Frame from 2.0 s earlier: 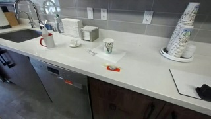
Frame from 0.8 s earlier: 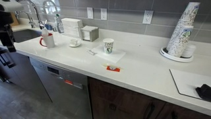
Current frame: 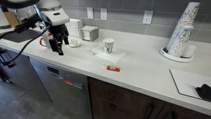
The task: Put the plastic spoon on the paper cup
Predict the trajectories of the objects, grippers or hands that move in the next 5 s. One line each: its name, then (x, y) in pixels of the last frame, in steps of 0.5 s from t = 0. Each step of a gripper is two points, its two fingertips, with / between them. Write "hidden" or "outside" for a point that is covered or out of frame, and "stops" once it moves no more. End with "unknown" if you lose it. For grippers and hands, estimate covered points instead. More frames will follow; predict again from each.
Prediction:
gripper: (62, 55)/(67, 45) (78, 63)/(87, 53) (80, 64)/(89, 54) (85, 62)/(93, 52) (100, 63)/(104, 54) (106, 65)/(108, 56) (109, 64)/(112, 56) (111, 66)/(113, 58) (112, 68)/(114, 62) (112, 67)/(113, 64) (113, 66)/(113, 65)

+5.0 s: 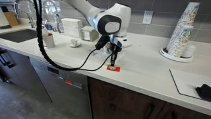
cream plastic spoon: (111, 65) (110, 59) (110, 41) (110, 34) (109, 31) (108, 28) (107, 34) (107, 36) (107, 37) stops
gripper: (113, 66)/(113, 65) (111, 60)/(111, 59) (111, 42)/(112, 41) (111, 32)/(111, 31) (111, 32)/(111, 31) (109, 29)/(110, 28) (108, 35)/(109, 34) (108, 37)/(109, 36) (108, 39)/(108, 38) stops

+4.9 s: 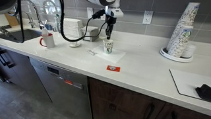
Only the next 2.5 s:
gripper: (109, 40)/(109, 39) (109, 40)/(109, 40) (109, 41)/(109, 40) (108, 41)/(110, 39) (108, 39)/(111, 35) (108, 31)/(108, 27)

